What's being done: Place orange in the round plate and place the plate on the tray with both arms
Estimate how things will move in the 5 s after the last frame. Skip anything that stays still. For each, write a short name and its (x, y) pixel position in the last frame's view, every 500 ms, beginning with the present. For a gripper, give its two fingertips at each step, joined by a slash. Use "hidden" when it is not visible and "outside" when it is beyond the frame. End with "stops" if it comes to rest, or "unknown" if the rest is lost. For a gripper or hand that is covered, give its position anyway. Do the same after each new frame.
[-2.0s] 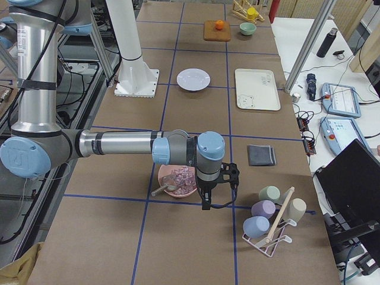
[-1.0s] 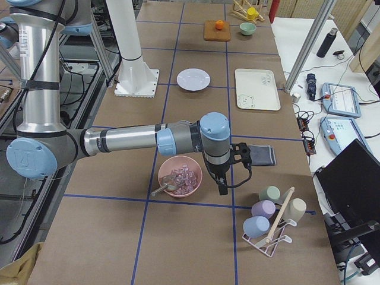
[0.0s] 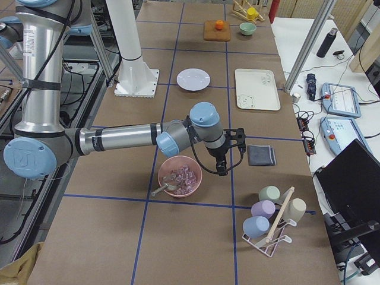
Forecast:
orange: (219, 25) (219, 25) (219, 25) (219, 25) (220, 26) (222, 32) (225, 38) (220, 48) (205, 62) (190, 76) (187, 80)
robot's left gripper: outside/(224, 2) (222, 13)/(220, 18) (221, 19)/(220, 24) (222, 24)/(220, 29) (221, 26)/(219, 30) (224, 26)/(223, 30) (233, 31)/(232, 34) (222, 49)/(222, 54) (199, 70)/(200, 76) (190, 76)/(190, 82) (190, 76)/(190, 83)
robot's right gripper: (225, 154)/(226, 174) (225, 152)/(225, 171) (224, 153)/(225, 172) (224, 154)/(224, 172) (224, 154)/(224, 173) (224, 154)/(224, 172) (224, 152)/(224, 170) (224, 150)/(225, 168) (224, 149)/(225, 167) (224, 149)/(225, 167) (224, 146)/(226, 164)

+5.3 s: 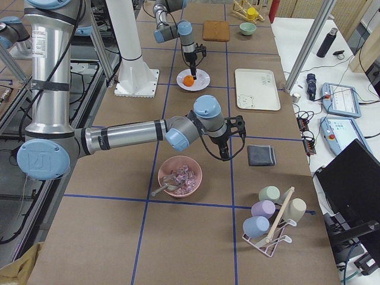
robot's left gripper: (196, 73)/(195, 80) (218, 51)/(216, 58) (236, 17)/(233, 23) outside outside outside stops
robot's right gripper: (225, 140)/(228, 158) (223, 124)/(225, 141) (224, 102)/(221, 119) (218, 89)/(213, 104) (201, 85)/(195, 98) (189, 78)/(183, 89) (185, 81)/(180, 90) (187, 85)/(184, 91) stops

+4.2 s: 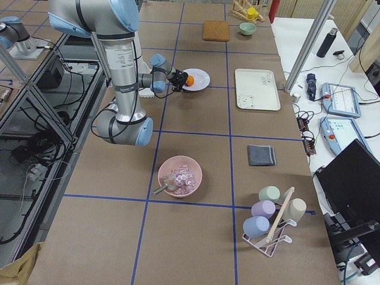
orange: (188, 81) (189, 80) (190, 78) (192, 77) (200, 74) (211, 72) (225, 71) (245, 73) (262, 75) (261, 76) (259, 79)
white round plate: (194, 80) (194, 79) (195, 78) (196, 77) (200, 76) (208, 75) (220, 74) (240, 75) (258, 77) (257, 78) (256, 81)
robot's right gripper: (188, 86)/(185, 91) (187, 87)/(186, 91) (188, 87)/(186, 91) (190, 82)/(189, 85) (193, 76)/(192, 77) (200, 72)/(200, 72) (214, 70)/(213, 71) (240, 73)/(239, 74) (258, 72)/(257, 73) (257, 73)/(257, 74) (252, 74)/(248, 79)

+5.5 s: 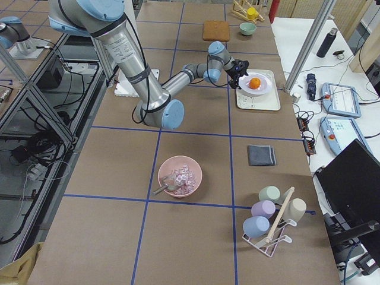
robot's right gripper: (247, 77)/(241, 89) (250, 90)/(248, 102) (250, 122)/(253, 136) (230, 166)/(235, 185) (213, 185)/(218, 206) (212, 187)/(217, 207) (211, 188)/(215, 209) (209, 190)/(213, 210) (208, 191)/(212, 212) stops

